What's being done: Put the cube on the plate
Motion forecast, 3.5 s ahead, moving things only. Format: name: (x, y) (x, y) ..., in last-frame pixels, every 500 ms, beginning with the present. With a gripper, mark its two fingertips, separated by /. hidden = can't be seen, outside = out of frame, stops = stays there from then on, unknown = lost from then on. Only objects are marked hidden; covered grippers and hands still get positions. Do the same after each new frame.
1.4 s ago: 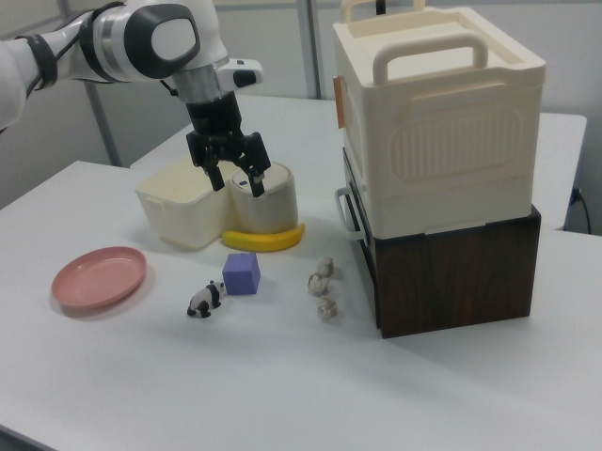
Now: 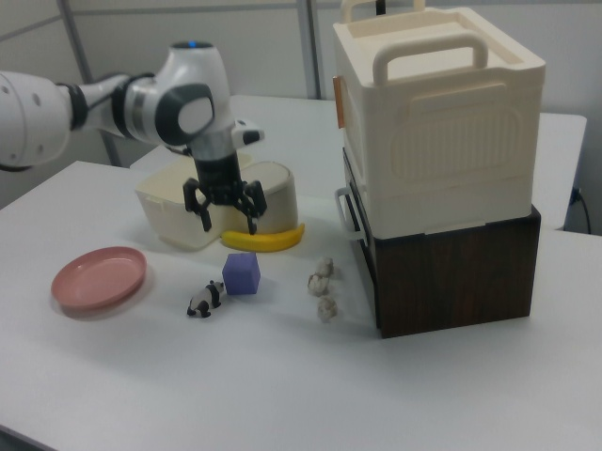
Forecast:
purple cube: (242, 273) (242, 273) (242, 273) (199, 258) (147, 240) (115, 243) (96, 260) (78, 275)
gripper: (252, 231)/(210, 229) (257, 255)/(217, 255) (255, 271)/(224, 272) (243, 244)/(221, 245) (169, 225)/(148, 225) (103, 238)/(78, 236) (106, 234)/(74, 231) (188, 189)/(157, 181)

